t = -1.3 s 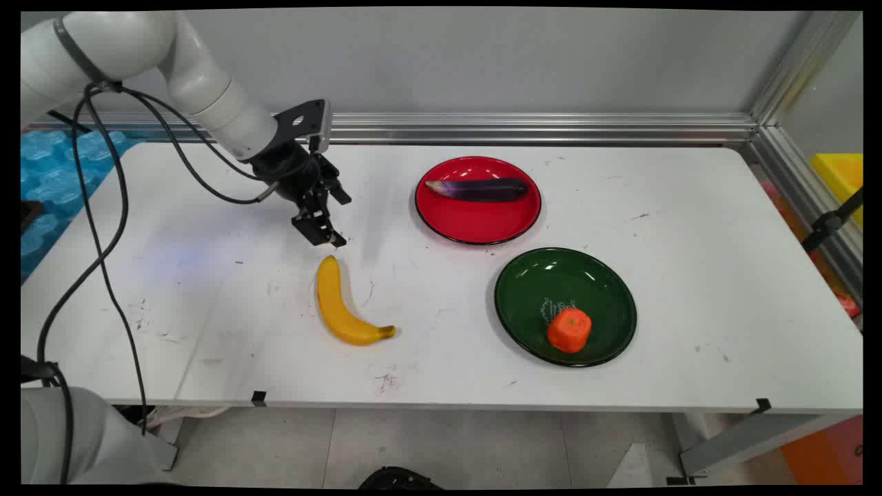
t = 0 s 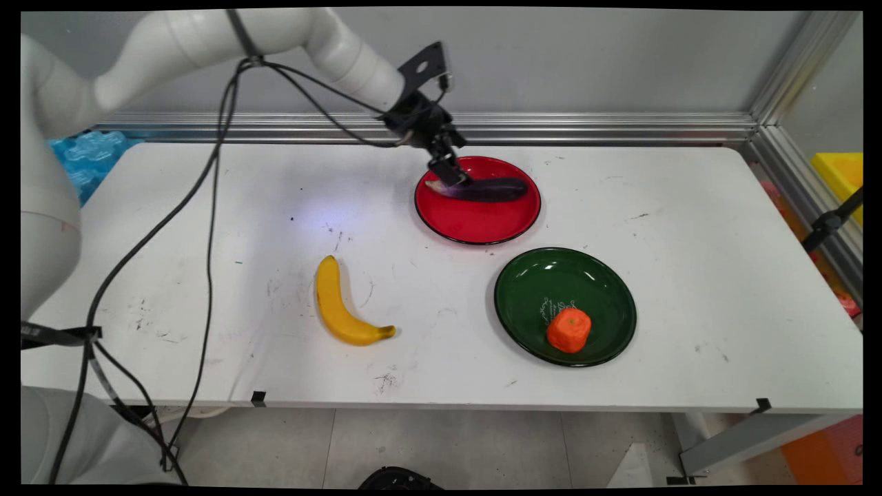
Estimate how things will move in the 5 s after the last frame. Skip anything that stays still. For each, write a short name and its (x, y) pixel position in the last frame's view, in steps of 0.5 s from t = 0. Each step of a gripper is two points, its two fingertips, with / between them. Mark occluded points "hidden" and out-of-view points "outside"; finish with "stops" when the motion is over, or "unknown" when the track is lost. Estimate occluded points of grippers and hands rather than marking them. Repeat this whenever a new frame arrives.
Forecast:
purple eggplant: (481, 190) (481, 190) (481, 190) (481, 190) (481, 189) (484, 181) (494, 174) (518, 191) (538, 217) (554, 241) (561, 257)
black robot gripper: (460, 183)/(462, 143) (476, 187)/(478, 150) (490, 192)/(491, 157) (497, 201)/(497, 171) (498, 198)/(498, 177) (502, 189)/(503, 170) (514, 183)/(516, 164) (539, 201)/(540, 181) (561, 229)/(562, 205) (578, 253)/(579, 228) (584, 271)/(585, 245)

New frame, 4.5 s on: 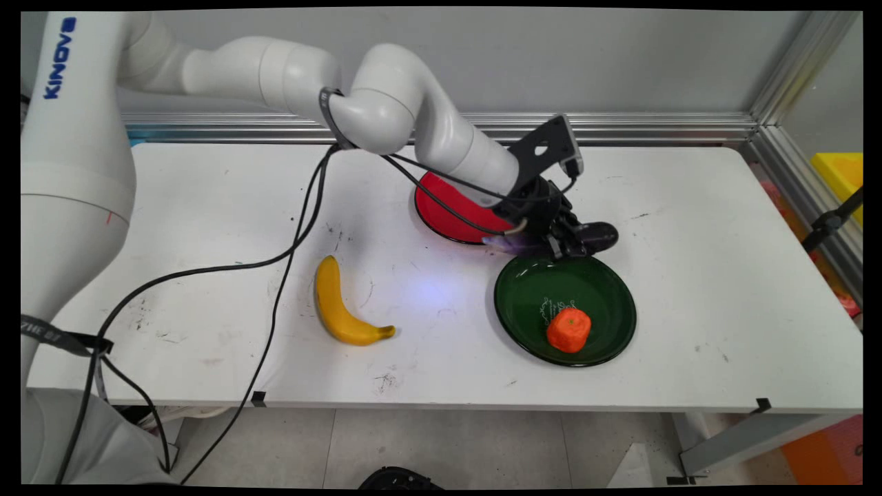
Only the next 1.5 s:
purple eggplant: (555, 242) (562, 258) (565, 273) (568, 278)
black robot gripper: (579, 255)/(580, 230) (584, 272)/(585, 246) (588, 285)/(590, 259) (590, 292)/(591, 262)

